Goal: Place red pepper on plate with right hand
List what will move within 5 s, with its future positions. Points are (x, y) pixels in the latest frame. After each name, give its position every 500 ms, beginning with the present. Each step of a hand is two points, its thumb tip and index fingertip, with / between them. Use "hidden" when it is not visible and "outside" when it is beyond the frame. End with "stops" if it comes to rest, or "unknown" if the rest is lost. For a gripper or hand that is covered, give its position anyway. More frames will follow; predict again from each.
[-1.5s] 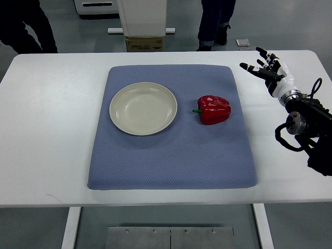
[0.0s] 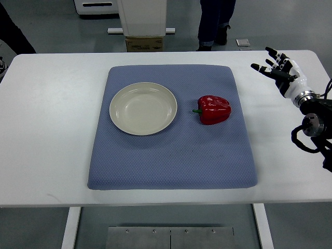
right robot hand: (251, 65)/(266, 48) (249, 65)/(263, 48) (241, 62)/(255, 44) (228, 65)/(239, 44) (218, 86)/(220, 60) (208, 108)/(200, 76) (203, 118)/(192, 85) (202, 122)/(191, 89) (204, 125)/(193, 92) (208, 125)/(198, 93) (207, 119)/(199, 93)

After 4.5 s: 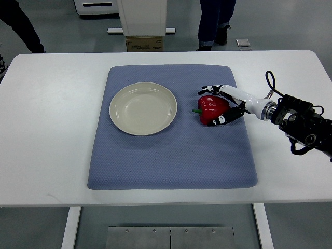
red bell pepper: (213, 110) (212, 106) (208, 86) (162, 80) (156, 80) (150, 91) (153, 104) (153, 108) (154, 112) stops
right robot hand: (208, 125)/(198, 93) (207, 118)/(199, 93) (202, 98)/(195, 72) (155, 93)/(147, 65) (150, 93)/(142, 65) (144, 105)/(135, 76) (146, 117)/(138, 88) (146, 119)/(138, 90) (146, 121)/(137, 92) (159, 107)/(154, 76) (180, 79)/(184, 50)

